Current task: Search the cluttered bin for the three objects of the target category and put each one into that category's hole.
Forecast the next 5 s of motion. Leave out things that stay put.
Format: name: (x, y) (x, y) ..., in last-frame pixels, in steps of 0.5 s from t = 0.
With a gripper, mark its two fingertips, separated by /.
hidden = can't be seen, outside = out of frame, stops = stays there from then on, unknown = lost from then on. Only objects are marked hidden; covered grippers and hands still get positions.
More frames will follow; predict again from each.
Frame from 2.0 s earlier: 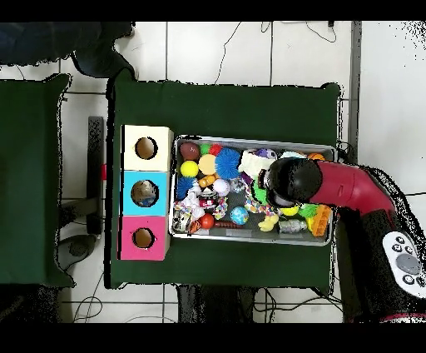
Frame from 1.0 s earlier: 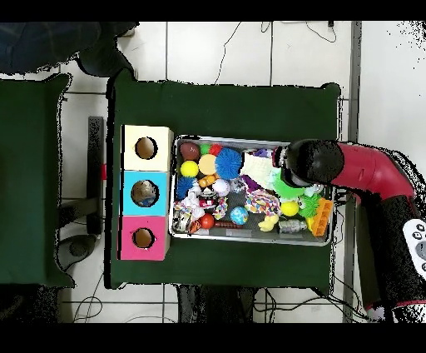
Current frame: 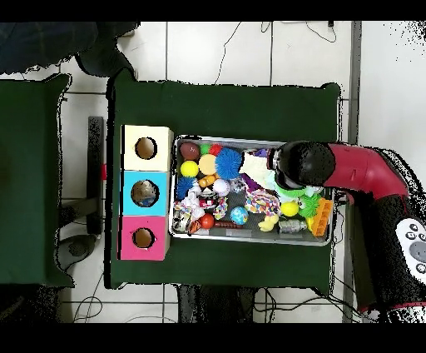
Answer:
gripper: (276, 159)/(290, 160) (254, 162)/(268, 162) (238, 160)/(251, 159) (233, 161)/(246, 160) (239, 158)/(251, 157) (241, 163)/(254, 162) (243, 177)/(256, 176) (244, 188)/(257, 188) (237, 195)/(249, 195) (229, 199)/(241, 198) (235, 192)/(247, 192)

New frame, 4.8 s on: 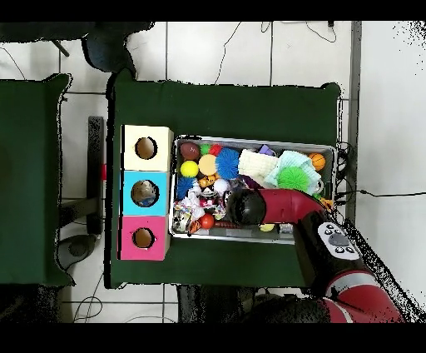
gripper: (232, 196)/(243, 195) (241, 189)/(253, 189) (241, 188)/(253, 188) (238, 184)/(250, 184) (244, 183)/(244, 183) (244, 182)/(244, 182) (244, 186)/(244, 186) (248, 180)/(248, 180) (249, 179)/(249, 179) (241, 177)/(254, 177) (241, 178)/(253, 176)

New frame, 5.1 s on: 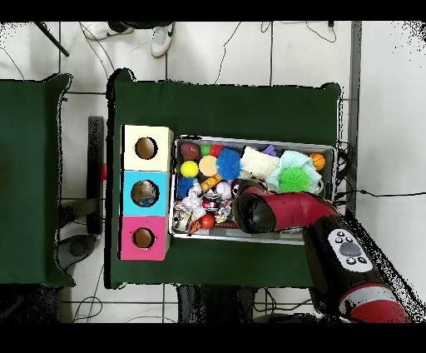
gripper: (241, 179)/(253, 177) (245, 190)/(258, 188) (270, 206)/(283, 205) (263, 206)/(276, 204) (245, 207)/(258, 205) (237, 207)/(250, 205) (229, 197)/(242, 195) (234, 186)/(247, 185) (240, 180)/(252, 179) (241, 176)/(253, 175) (245, 172)/(245, 172)

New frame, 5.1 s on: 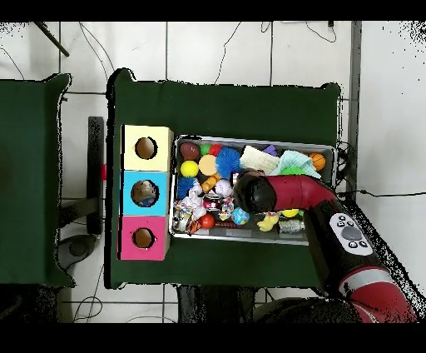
cream cloth: (260, 163) (258, 165) (241, 180) (205, 188) (200, 199) (204, 207) (218, 223) (244, 247) (254, 251) (265, 248) (281, 239)
mint green cloth: (294, 174) (294, 174) (286, 176) (276, 177) stops
small globe ball: (240, 216) (240, 216) hidden (236, 214) (233, 212) (229, 208) (230, 206) stops
large green spiky ball: (294, 182) (294, 182) (289, 185) (288, 191) stops
gripper: (245, 172)/(245, 172) (243, 174)/(243, 174) (231, 194)/(231, 194) (208, 207)/(208, 207) (205, 219)/(205, 219) (205, 236)/(205, 236) (218, 249)/(218, 249) (256, 273)/(256, 273) (273, 276)/(273, 276) (290, 275)/(290, 275) (311, 262)/(311, 262)

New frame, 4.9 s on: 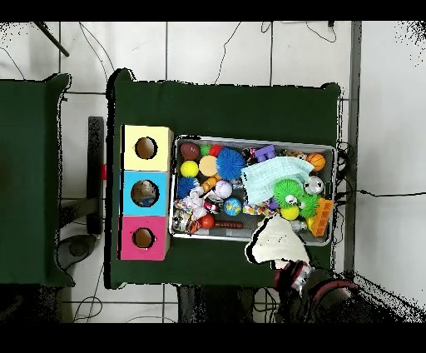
cream cloth: (277, 242) (298, 223) (294, 214) (286, 219) (282, 220) stops
gripper: (307, 267)/(307, 267) (322, 243)/(322, 243) (313, 237)/(321, 240) (305, 230)/(320, 234) (286, 215)/(301, 217) (253, 204)/(266, 204) (243, 191)/(255, 190) (244, 189)/(256, 189) (248, 190)/(258, 190) (254, 185)/(254, 185) (259, 185)/(259, 185)

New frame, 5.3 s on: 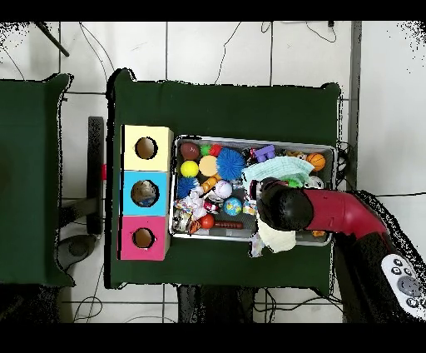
mint green cloth: (274, 177) (274, 177) (274, 177) (274, 177) (276, 175) (277, 175) (275, 178) (262, 185) (242, 193) (238, 196) (236, 197)
gripper: (266, 183)/(266, 183) (261, 182)/(274, 182) (258, 184)/(272, 183) (251, 180)/(264, 180) (251, 166)/(260, 166) (251, 168)/(251, 168) (254, 171)/(254, 171) (242, 197)/(242, 197) (227, 210)/(227, 210) (226, 214)/(226, 214) (221, 216)/(221, 216)

